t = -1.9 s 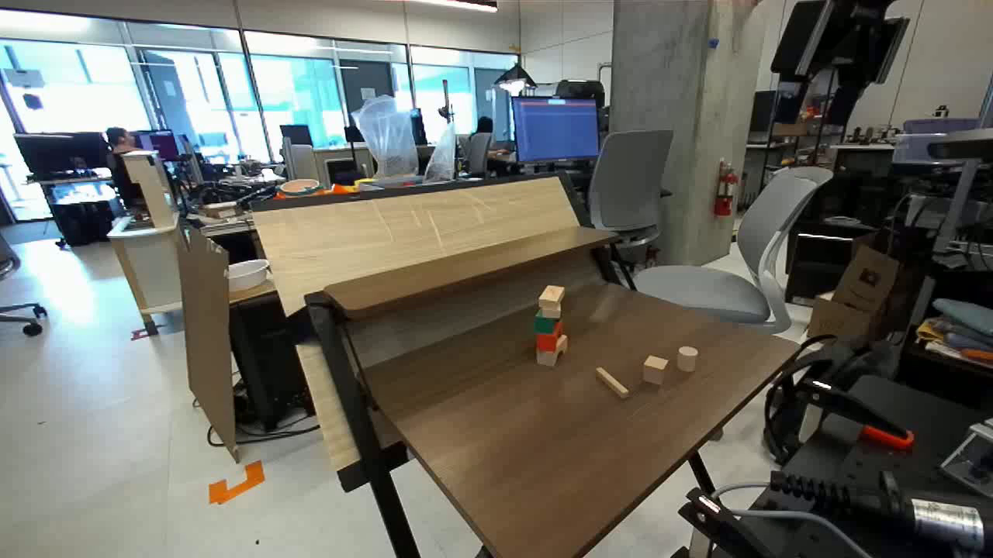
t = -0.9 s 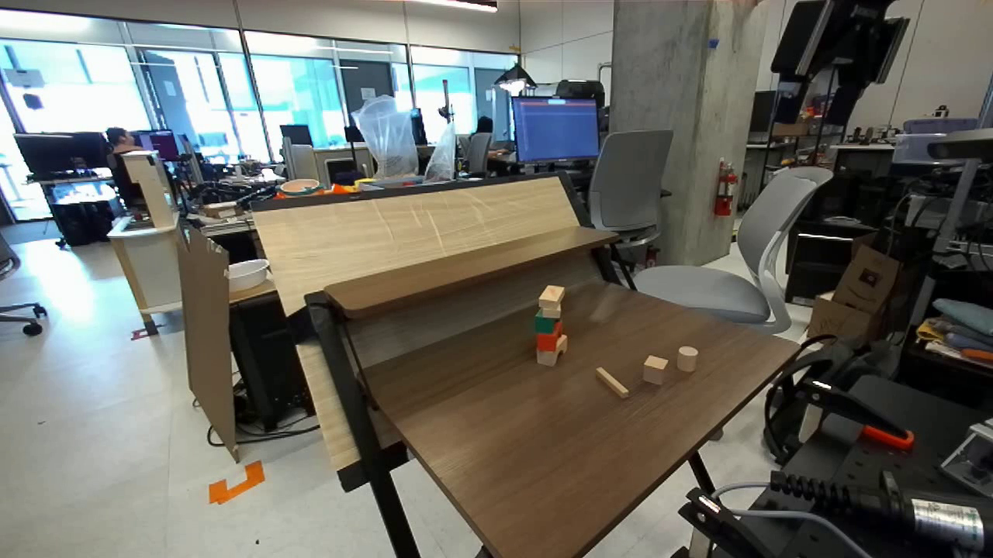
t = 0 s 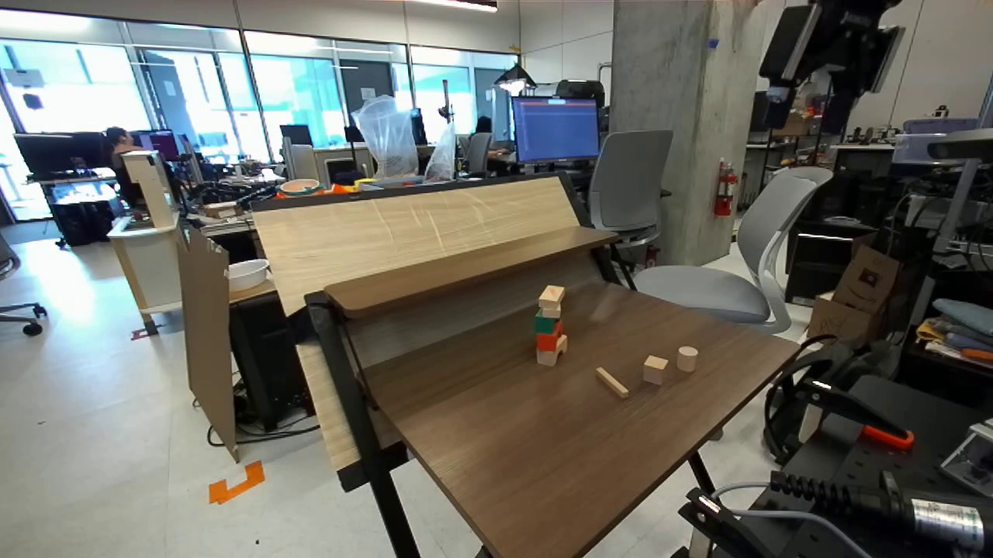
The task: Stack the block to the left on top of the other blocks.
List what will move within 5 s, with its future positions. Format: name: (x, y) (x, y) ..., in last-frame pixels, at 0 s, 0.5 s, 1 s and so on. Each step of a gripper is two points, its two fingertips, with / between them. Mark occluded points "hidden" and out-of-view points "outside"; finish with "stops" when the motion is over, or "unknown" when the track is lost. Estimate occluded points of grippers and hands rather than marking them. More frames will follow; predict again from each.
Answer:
gripper: (827, 133)/(775, 130) (725, 232)/(658, 223) (705, 299)/(644, 290) (697, 333)/(641, 321) (699, 356)/(644, 345) (687, 365)/(632, 355) (693, 373)/(638, 366) (680, 375)/(651, 373) (672, 348)/(622, 347) (667, 339)/(613, 339) (677, 348)/(621, 347)

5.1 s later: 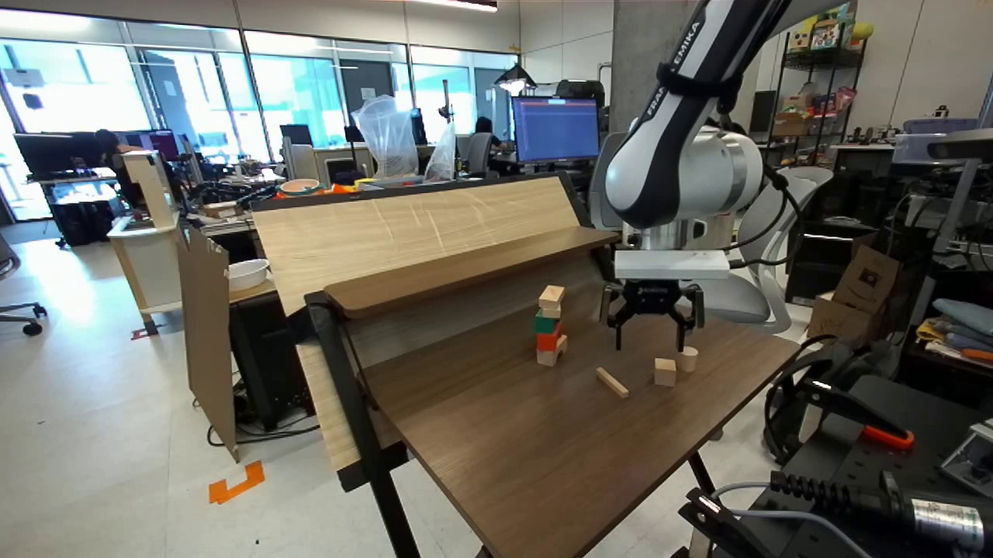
wooden cube block: (664, 372) (664, 372) (664, 372) (664, 372) (664, 372) (663, 360) (648, 299) (599, 247) (564, 242) (559, 252) (563, 265)
gripper: (677, 348)/(621, 347) (682, 350)/(623, 347) (689, 354)/(630, 351) (693, 361)/(634, 356) (692, 369)/(641, 363) (674, 370)/(653, 368) (667, 309)/(645, 307) (609, 242)/(588, 239) (573, 240)/(555, 236) (565, 257)/(548, 253) (574, 267)/(556, 264)

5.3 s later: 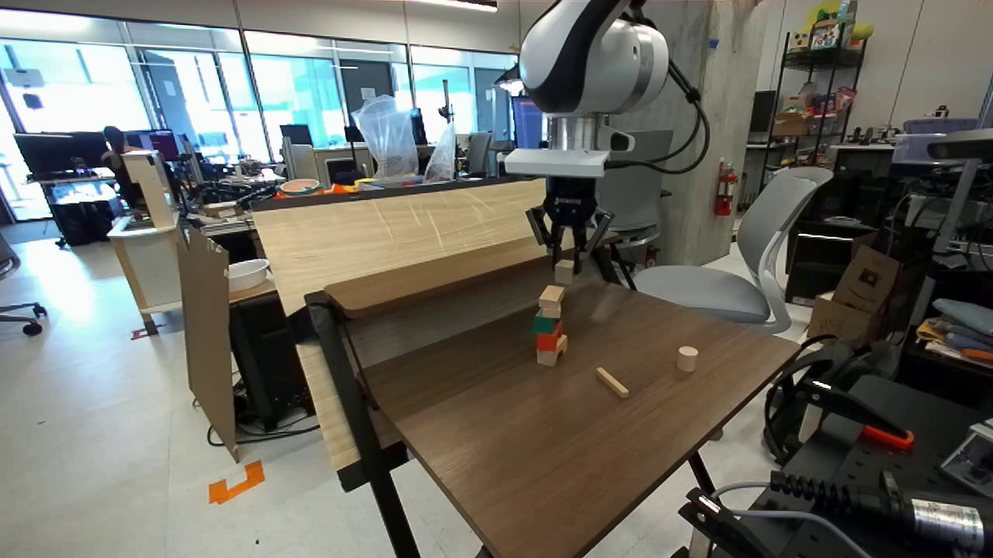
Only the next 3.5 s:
gripper: (577, 272)/(560, 269) (578, 277)/(560, 276) (575, 279)/(557, 278) (575, 281)/(556, 280) (573, 282)/(554, 281) (570, 283)/(551, 281) (570, 282)/(544, 279) (577, 275)/(526, 270)

